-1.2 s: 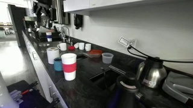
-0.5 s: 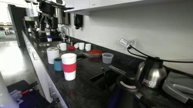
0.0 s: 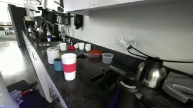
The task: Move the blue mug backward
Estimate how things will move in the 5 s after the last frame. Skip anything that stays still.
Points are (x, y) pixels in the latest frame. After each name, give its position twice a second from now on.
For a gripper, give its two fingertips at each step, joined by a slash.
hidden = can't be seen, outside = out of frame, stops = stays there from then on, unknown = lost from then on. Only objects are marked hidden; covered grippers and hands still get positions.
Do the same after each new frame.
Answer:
blue mug: (59, 64) (59, 64) (59, 64) (59, 64) (59, 64) (59, 64) (59, 64) (59, 64) (59, 64) (62, 60) (65, 56)
gripper: (53, 41)/(45, 37) (53, 43)/(46, 39) (56, 52)/(51, 48) (57, 53)/(53, 49) (58, 54)/(56, 50) (59, 58)/(58, 55) (59, 65)/(59, 61) (59, 70)/(59, 66) (60, 69)/(60, 67) (63, 62)/(63, 61) (65, 59)/(65, 58)

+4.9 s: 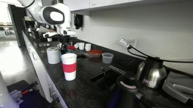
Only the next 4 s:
blue mug: (65, 56) (66, 57) (69, 57) (72, 57) (74, 56) (78, 57) (83, 58) (84, 59) (85, 59)
gripper: (65, 59)/(65, 58) (65, 59)/(65, 59) (65, 59)/(66, 58) (70, 59)/(71, 58) (70, 59)/(71, 59) (74, 58)/(75, 58) (78, 60)/(79, 60) (79, 58)/(83, 57) (78, 56)/(86, 55)

